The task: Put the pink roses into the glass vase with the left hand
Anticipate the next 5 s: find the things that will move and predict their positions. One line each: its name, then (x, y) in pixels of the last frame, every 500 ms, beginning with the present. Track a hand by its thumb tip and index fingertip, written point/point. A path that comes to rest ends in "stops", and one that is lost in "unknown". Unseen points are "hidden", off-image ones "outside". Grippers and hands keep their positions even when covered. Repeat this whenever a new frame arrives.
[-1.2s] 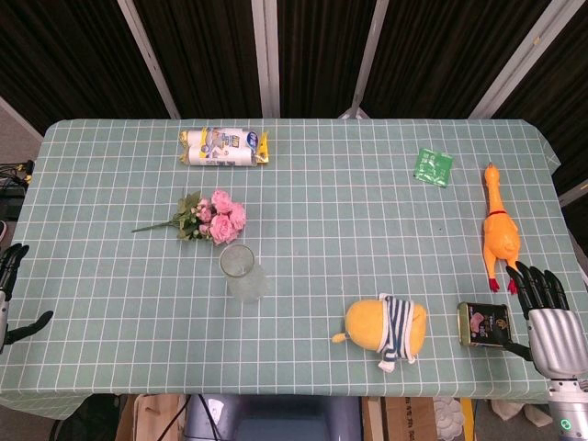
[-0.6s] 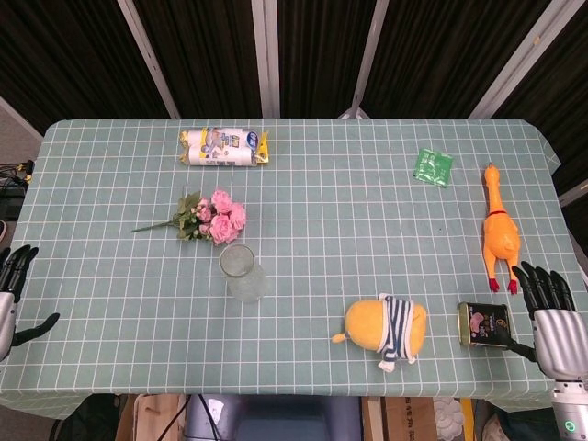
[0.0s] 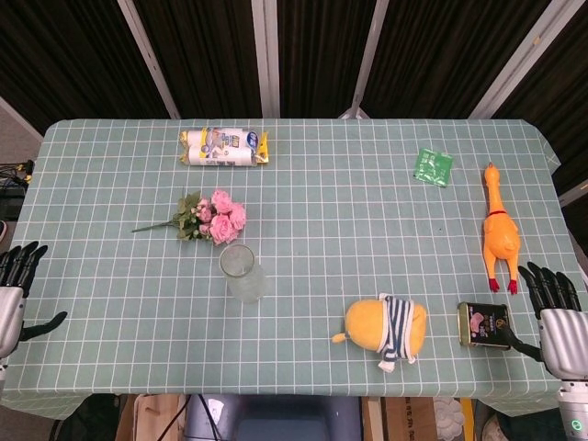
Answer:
pink rose bouquet: (206, 219) (206, 219) (206, 219) (206, 219) (206, 219) (204, 219) (202, 213) (200, 205) (146, 173) (137, 172) (164, 182)
left robot hand: (66, 313)/(47, 246) (95, 268)/(87, 202) (145, 246)/(143, 185) (187, 241)/(189, 183) (205, 243)/(209, 187) (209, 239)/(213, 193) (205, 232)/(209, 189) (200, 224)/(202, 180) (156, 199)/(173, 182) (156, 210)/(178, 191) (180, 224)/(201, 201)
right robot hand: (503, 326)/(519, 266) (498, 326)/(512, 266) (498, 325)/(511, 266) (497, 325)/(510, 264) (497, 325)/(510, 264) (497, 323)/(509, 264) (497, 322)/(509, 264) (498, 322)/(512, 265) (494, 322)/(506, 265) (496, 322)/(508, 264) (497, 321)/(511, 263)

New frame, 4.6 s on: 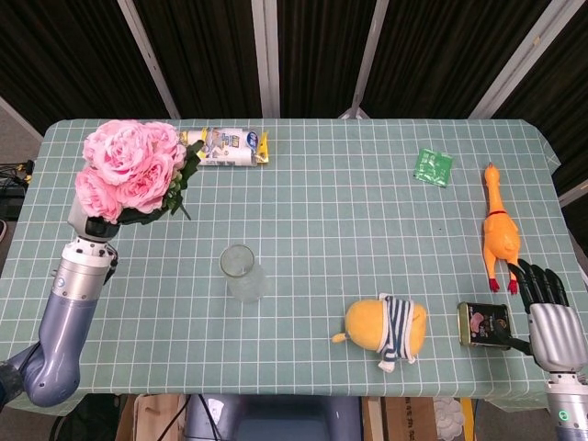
pink rose bouquet: (138, 174) (170, 184) (200, 195) (216, 211) (223, 227) (227, 235) (234, 245) (237, 255) (224, 245) (218, 238) (218, 237)
left robot hand: (158, 214)/(180, 192) (186, 226)/(207, 203) (211, 238)/(232, 213) (223, 248)/(242, 225) (224, 261)/(246, 234) (227, 267)/(249, 239) (231, 277)/(252, 227) (222, 286)/(243, 205) (192, 274)/(203, 206) (132, 273)/(120, 213) (68, 292)/(31, 234)
right robot hand: (496, 322)/(509, 264) (497, 321)/(512, 263) (498, 320)/(515, 262) (500, 319)/(518, 262) (502, 318)/(520, 261) (505, 317)/(524, 260) (506, 317)/(527, 260) (506, 317)/(527, 260) (504, 318)/(523, 261) (500, 320)/(518, 263) (494, 324)/(510, 265)

